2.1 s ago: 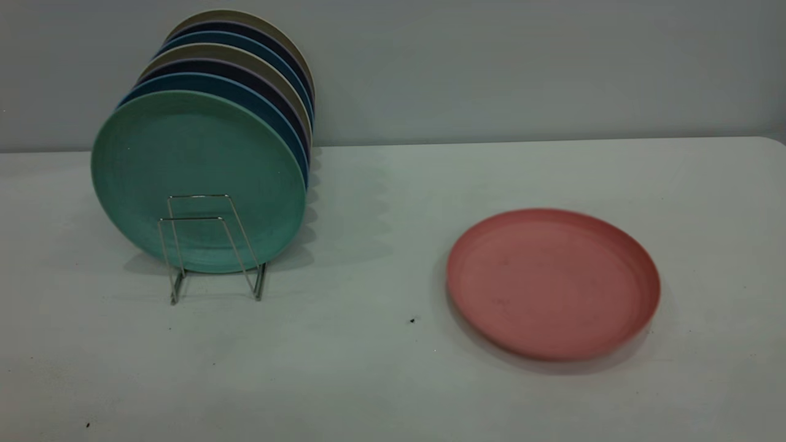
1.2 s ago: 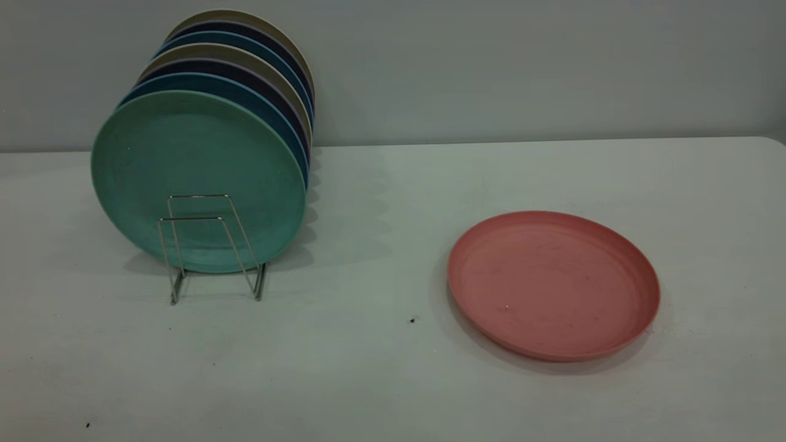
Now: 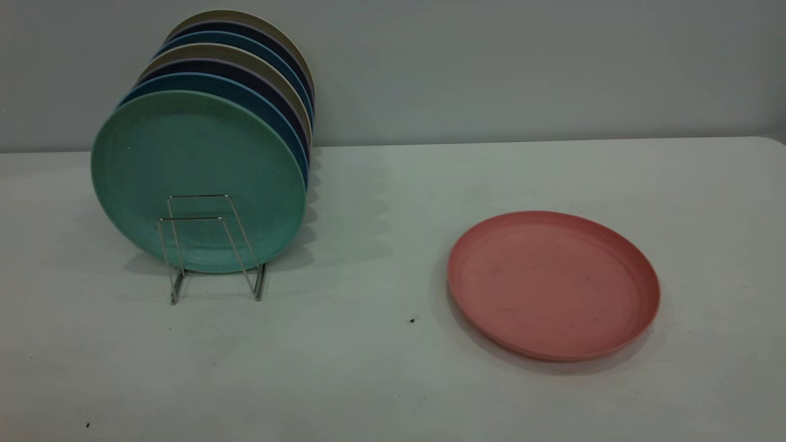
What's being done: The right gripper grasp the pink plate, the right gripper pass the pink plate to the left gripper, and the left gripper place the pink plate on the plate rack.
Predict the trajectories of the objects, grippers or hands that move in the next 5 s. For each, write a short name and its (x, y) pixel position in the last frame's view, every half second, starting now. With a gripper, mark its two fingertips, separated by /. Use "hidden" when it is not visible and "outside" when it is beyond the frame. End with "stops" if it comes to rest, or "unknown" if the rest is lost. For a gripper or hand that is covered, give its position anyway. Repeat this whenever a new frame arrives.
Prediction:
pink plate: (554, 285) (554, 285) (554, 285) (554, 285) (554, 285) (554, 285) (554, 285) (589, 225) (512, 243) (434, 243) (361, 255)
robot's left gripper: outside outside outside/(21, 190) (17, 194)/(41, 184) (16, 195)/(40, 185) (16, 195)/(40, 185) (16, 194)/(40, 184) (32, 180)/(59, 154) (139, 199)/(166, 165) (206, 210)/(230, 174) (211, 206)/(234, 169)
robot's right gripper: outside outside (692, 192)/(728, 205) (673, 250)/(703, 268) (651, 270)/(678, 287) (635, 277)/(659, 292) (640, 290)/(642, 291) (678, 241)/(679, 242) (605, 249)/(605, 249) (529, 248)/(530, 249) (470, 256)/(470, 256)

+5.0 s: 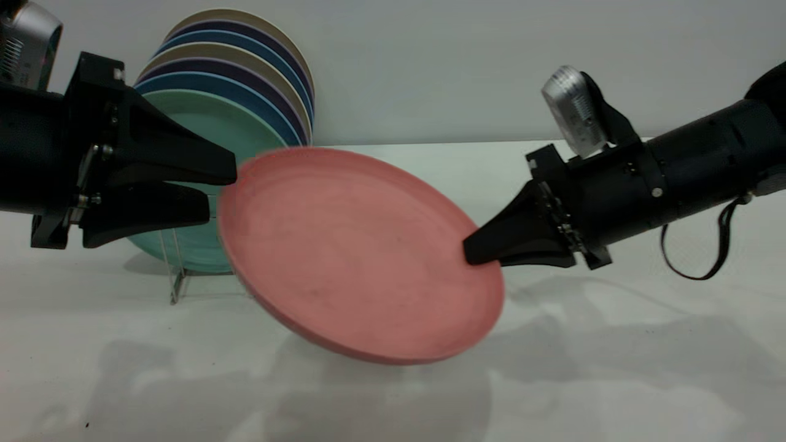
pink plate: (361, 255) (280, 242) (264, 255) (247, 287) (221, 296) (149, 184) (119, 104) (105, 105) (118, 128) (144, 158) (155, 189)
robot's left gripper: (211, 206)/(234, 169) (217, 196)/(228, 177) (212, 202)/(221, 189) (213, 210)/(219, 203) (187, 249)/(194, 247) (159, 96)/(159, 106) outside/(135, 11) (127, 35)/(127, 46) (149, 42)/(149, 53) (177, 86)/(176, 96) (188, 123)/(188, 132)
robot's right gripper: (470, 256)/(470, 256) (408, 231)/(409, 232) (410, 230)/(427, 249) (512, 199)/(527, 229) (576, 254)/(599, 274) (629, 198)/(661, 209) stops

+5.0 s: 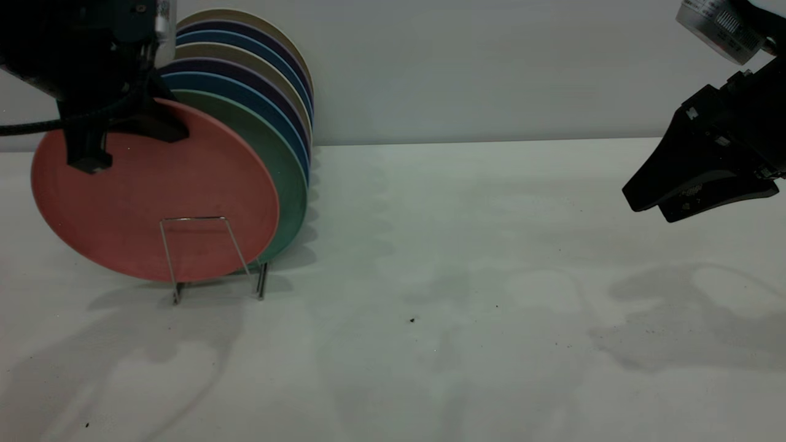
pink plate: (155, 189) (194, 204) (201, 204) stops
robot's left gripper: (188, 123)/(188, 132) (198, 111)/(200, 138) (183, 46)/(188, 78) outside outside outside outside outside outside outside outside
robot's right gripper: (629, 200)/(660, 211) (629, 200)/(660, 211) (629, 200)/(660, 211) (606, 162)/(636, 182) (692, 233)/(734, 242) outside outside outside outside stops

